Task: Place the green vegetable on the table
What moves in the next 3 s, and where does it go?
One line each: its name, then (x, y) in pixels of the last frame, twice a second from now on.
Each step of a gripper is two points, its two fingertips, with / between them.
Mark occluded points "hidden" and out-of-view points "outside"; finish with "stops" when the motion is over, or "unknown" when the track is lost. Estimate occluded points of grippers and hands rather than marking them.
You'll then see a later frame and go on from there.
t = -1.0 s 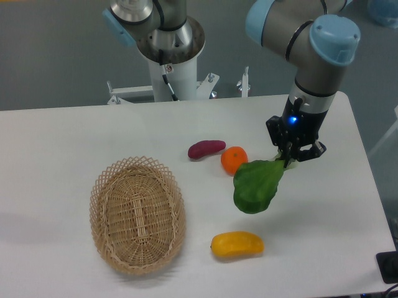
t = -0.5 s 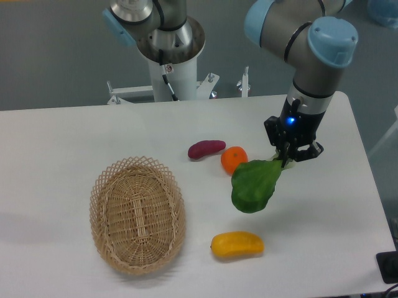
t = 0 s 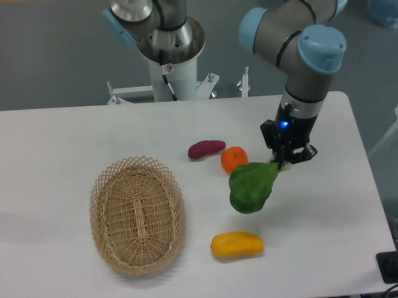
green leafy bok choy: (256, 184) (249, 192) (238, 198) (230, 200) stops
gripper: (281, 166)/(277, 163) (272, 177)/(269, 174) (261, 184)/(258, 181) (260, 193)/(247, 178) (284, 195)/(258, 173) (318, 182)/(282, 162) (357, 152)/(314, 136)

